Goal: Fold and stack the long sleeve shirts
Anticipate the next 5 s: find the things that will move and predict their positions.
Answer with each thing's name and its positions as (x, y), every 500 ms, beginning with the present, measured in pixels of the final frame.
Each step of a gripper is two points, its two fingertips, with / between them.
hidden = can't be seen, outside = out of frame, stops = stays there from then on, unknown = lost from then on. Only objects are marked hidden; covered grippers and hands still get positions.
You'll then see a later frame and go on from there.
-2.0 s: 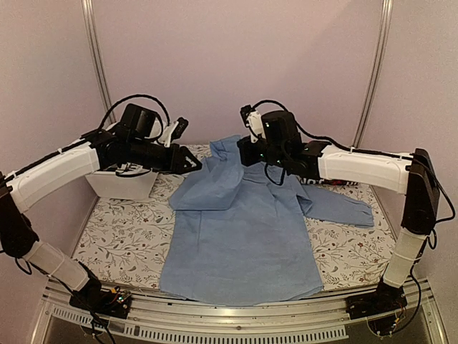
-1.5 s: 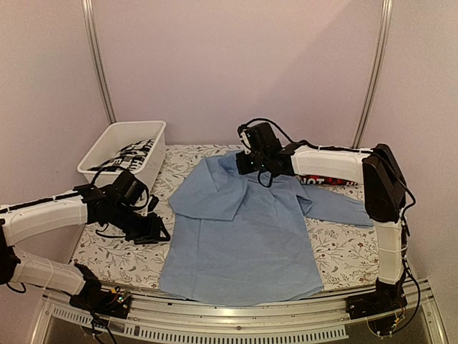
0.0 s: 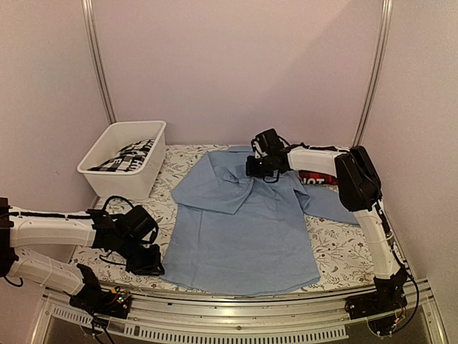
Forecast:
light blue long sleeve shirt: (249, 226) (251, 217) (253, 207) (259, 203) (263, 204) (265, 205) (265, 212) (266, 216) (266, 222) (266, 226) (262, 223)
robot's left gripper: (160, 274)/(164, 273) (168, 261)/(168, 261) (185, 252)/(185, 252) (205, 256)/(205, 256) (217, 267)/(217, 267) (222, 271)/(222, 271) (223, 272)/(226, 272) (223, 270)/(230, 272) (203, 224)/(209, 222) (208, 209)/(212, 208) (209, 205)/(213, 203)
robot's right gripper: (247, 172)/(247, 172) (240, 126)/(240, 126) (254, 76)/(254, 76) (269, 61)/(269, 61) (272, 71)/(272, 71) (273, 67)/(273, 67) (264, 92)/(265, 91) (255, 104)/(256, 104) (247, 129)/(247, 128) (237, 171)/(237, 171) (236, 200)/(236, 200)

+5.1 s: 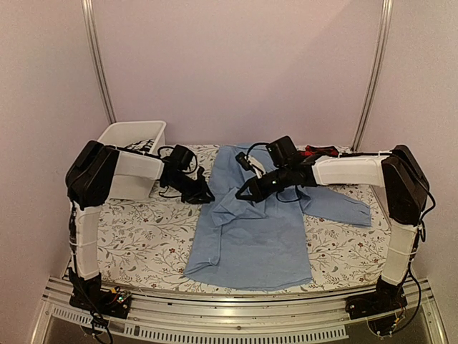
robot's left gripper: (208, 201)/(213, 199) (201, 184)/(208, 181) (212, 174)/(221, 176) (228, 183)/(232, 185) (222, 199)/(222, 199) (201, 192)/(201, 192) (194, 211)/(194, 211) (189, 219)/(189, 219) (184, 223)/(184, 223) (184, 228)/(184, 228) (184, 230)/(184, 230)
robot's right gripper: (236, 197)/(236, 197) (231, 195)/(231, 195) (233, 188)/(233, 188) (233, 186)/(233, 186) (234, 188)/(246, 179) (253, 177)/(268, 174) (255, 183)/(270, 182) (245, 194)/(260, 191) (239, 191)/(254, 188) (238, 198)/(253, 195) (245, 195)/(259, 194)

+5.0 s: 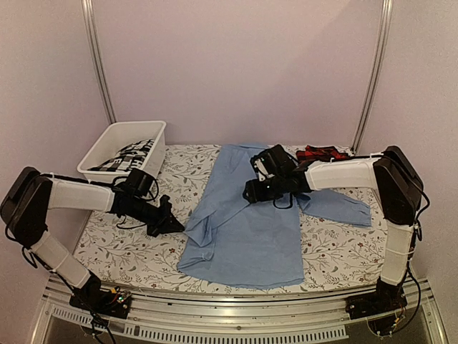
robot's left gripper: (184, 229)/(184, 229) (185, 229)/(185, 229) (186, 227)/(186, 227) (186, 227)/(186, 227) (184, 230)/(184, 230) (193, 239)/(194, 239) (184, 251)/(191, 247) (171, 253)/(182, 248) (179, 246)/(188, 243) (181, 242)/(190, 239) (184, 240)/(193, 238)
robot's right gripper: (244, 195)/(259, 194) (246, 200)/(258, 202) (250, 198)/(259, 202) (254, 199)/(254, 200) (257, 195)/(257, 195) (262, 193)/(262, 193) (261, 194)/(269, 196) (231, 204)/(247, 201) (213, 241)/(226, 235) (211, 241)/(223, 238) (222, 229)/(222, 229)

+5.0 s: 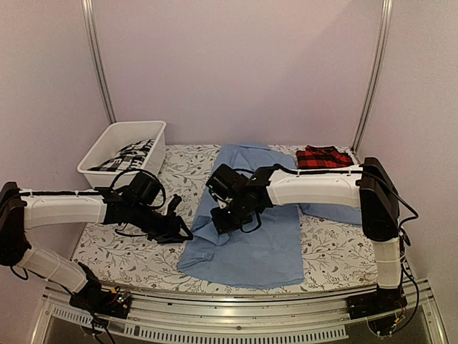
robot's left gripper: (184, 240)/(193, 238) (186, 242)/(194, 239) (192, 248)/(201, 245) (196, 251)/(204, 248) (202, 251)/(205, 250) (203, 250)/(203, 250) (193, 246)/(193, 246) (187, 252)/(187, 252) (179, 238)/(188, 236) (186, 223)/(196, 221) (191, 230)/(198, 228)
robot's right gripper: (221, 228)/(221, 228) (221, 245)/(236, 239) (229, 232)/(238, 230) (225, 250)/(231, 248) (223, 252)/(231, 250) (223, 246)/(234, 244) (239, 221)/(250, 220) (252, 215)/(263, 214) (244, 191)/(255, 191) (247, 186)/(255, 187) (247, 193)/(254, 193)

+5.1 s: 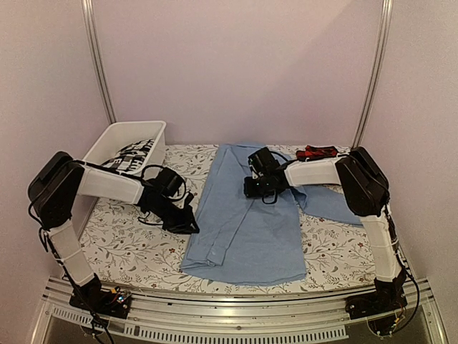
light blue long sleeve shirt: (258, 219) (248, 218) (241, 220) (240, 220) (240, 220) (240, 220) (237, 223) (234, 222) (227, 225) (225, 229) (225, 229)
robot's left gripper: (194, 233)/(198, 232) (180, 248)/(181, 247) (169, 234)/(174, 233) (220, 231)/(226, 231) (232, 247)/(237, 248) (222, 259)/(227, 261) (217, 263)/(222, 264) (217, 255)/(222, 256) (205, 219)/(211, 219) (184, 219)/(190, 216) (185, 216)/(192, 214)
robot's right gripper: (246, 192)/(253, 192) (227, 192)/(234, 192) (218, 195)/(232, 194) (270, 174)/(286, 176) (325, 195)/(342, 201) (355, 207)/(372, 222) (353, 212)/(365, 226) (356, 196)/(356, 196) (284, 143)/(284, 143) (201, 205)/(215, 200) (215, 199)/(226, 199)

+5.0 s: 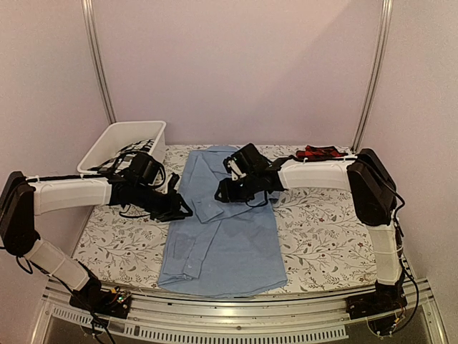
robot's left gripper: (185, 216)/(192, 214) (183, 218)/(190, 215) (182, 216)/(189, 213) (174, 217)/(182, 211) (176, 218)/(185, 208) (178, 218)/(185, 211) (181, 216)/(182, 215) (184, 205)/(184, 205) (189, 201)/(189, 201) (191, 191)/(191, 191) (194, 182)/(194, 182)
robot's right gripper: (215, 199)/(226, 199) (215, 213)/(226, 214) (214, 212)/(220, 213) (197, 207)/(197, 207) (186, 218)/(189, 218) (188, 220)/(195, 219) (210, 204)/(220, 203) (268, 179)/(280, 182) (272, 179)/(280, 182) (279, 168)/(280, 168) (278, 170)/(292, 171)

